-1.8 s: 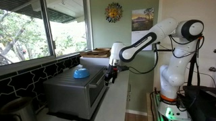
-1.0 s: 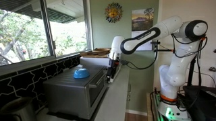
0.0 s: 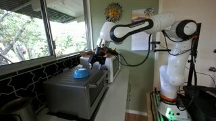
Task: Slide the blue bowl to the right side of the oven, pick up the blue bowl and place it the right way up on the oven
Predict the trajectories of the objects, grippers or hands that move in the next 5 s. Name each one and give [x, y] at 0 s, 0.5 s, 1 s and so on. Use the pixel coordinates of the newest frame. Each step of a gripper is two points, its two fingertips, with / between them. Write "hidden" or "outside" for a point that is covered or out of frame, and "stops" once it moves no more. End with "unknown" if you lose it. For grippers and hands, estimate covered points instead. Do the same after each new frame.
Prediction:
blue bowl: [81, 73] [81, 73] [81, 73] [85, 72] [88, 71] [91, 69] [91, 69] [91, 69] [91, 69] [92, 69] [94, 68]
gripper: [99, 69]/[91, 69] [93, 66]/[84, 66] [92, 67]/[83, 68] [94, 66]/[85, 67] [98, 64]/[89, 66] [102, 62]/[94, 64] [103, 60]/[96, 62] [102, 61]/[95, 63] [101, 64]/[94, 65] [102, 64]/[94, 65] [104, 63]/[97, 65]

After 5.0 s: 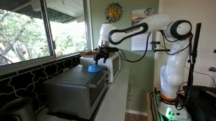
blue bowl: [94, 68] [97, 67] [99, 67] stops
gripper: [104, 63]/[97, 65] [106, 62]/[99, 64] [108, 62]/[101, 65] [108, 62]/[102, 64] [109, 60]/[102, 63] [110, 61]/[103, 62] [109, 64]/[103, 61] [110, 68]/[104, 63] [110, 68]/[105, 61] [109, 67]/[105, 59] [108, 66]/[104, 58]

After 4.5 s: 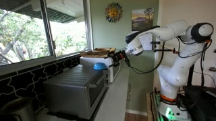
blue bowl: [100, 67] [100, 67] [100, 67] [100, 66] [100, 65] [100, 64] [99, 62] [95, 58] [92, 58] [92, 61] [90, 63]
gripper: [109, 67]/[105, 59] [108, 66]/[104, 58] [107, 68]/[104, 59] [107, 70]/[103, 61] [105, 70]/[103, 63] [103, 67]/[102, 62] [99, 58]/[99, 58] [95, 54]/[95, 54] [92, 56]/[92, 56] [92, 61]/[92, 61] [92, 66]/[93, 67]

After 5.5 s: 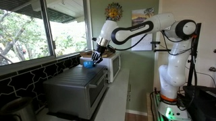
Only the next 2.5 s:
gripper: [93, 66]/[94, 66] [93, 65]/[93, 65] [92, 66]/[93, 67] [91, 66]/[95, 68] [90, 60]/[96, 66] [94, 51]/[99, 55]

